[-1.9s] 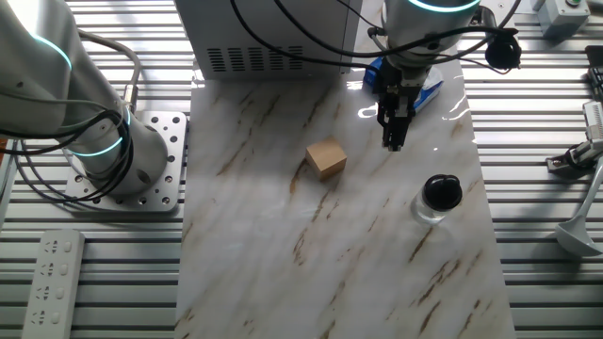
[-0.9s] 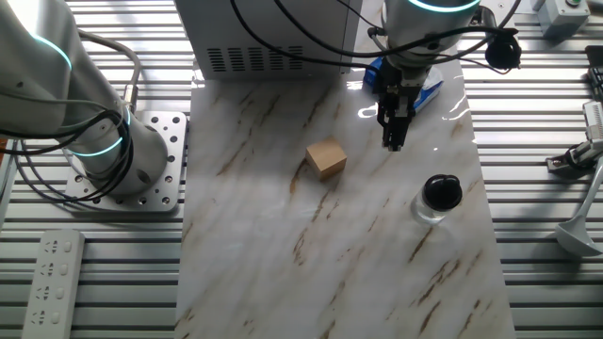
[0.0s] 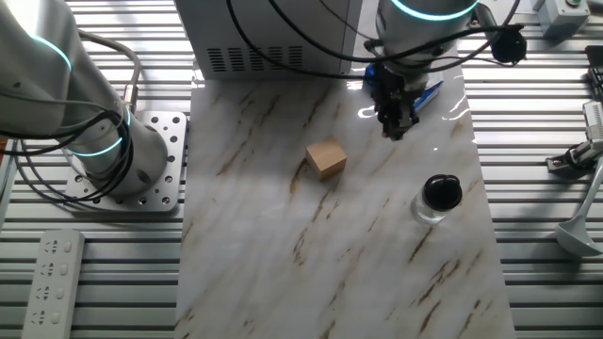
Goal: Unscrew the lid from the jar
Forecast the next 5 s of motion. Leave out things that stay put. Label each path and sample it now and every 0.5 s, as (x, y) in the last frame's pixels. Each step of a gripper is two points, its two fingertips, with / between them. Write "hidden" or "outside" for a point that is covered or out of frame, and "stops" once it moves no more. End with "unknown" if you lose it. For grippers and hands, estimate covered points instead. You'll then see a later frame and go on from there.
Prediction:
gripper: (379, 109)/(389, 134) (383, 120)/(385, 123) (384, 122)/(384, 122) (408, 134)/(408, 134) (458, 164)/(458, 164) (479, 167)/(479, 167) (472, 165)/(472, 165) (474, 165)/(474, 165) (462, 162)/(468, 169) (457, 154)/(473, 173) (452, 148)/(476, 177)

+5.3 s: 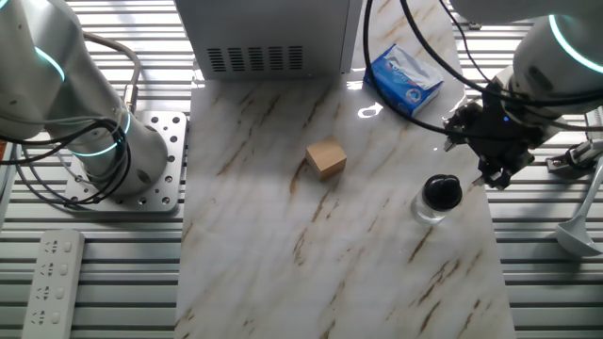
gripper: (452, 148)/(476, 177) (452, 149)/(478, 177) (451, 149)/(477, 177) (450, 150)/(476, 177) (447, 153)/(481, 188) (444, 161)/(476, 195) (440, 168)/(467, 197) (439, 171)/(461, 198) stops

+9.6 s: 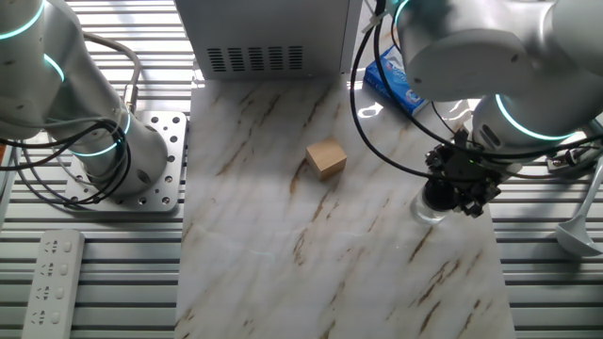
gripper: (434, 177)/(456, 205) (434, 178)/(457, 205) (433, 178)/(458, 204) (433, 179)/(458, 204) (433, 179)/(458, 204) (431, 180)/(459, 203) (431, 181)/(460, 202) (430, 182)/(461, 201) (429, 184)/(461, 199) stops

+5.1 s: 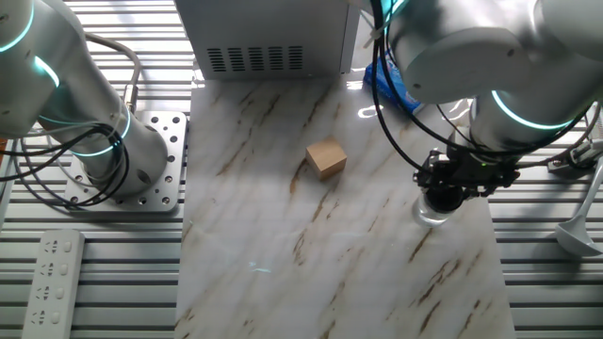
gripper: (428, 189)/(463, 194) (428, 190)/(462, 192) (428, 191)/(462, 191) (428, 191)/(462, 191) (424, 191)/(468, 190) (423, 189)/(467, 191) (418, 183)/(474, 192) (420, 176)/(475, 196) (423, 170)/(472, 201) (430, 170)/(463, 204) (433, 169)/(459, 206)

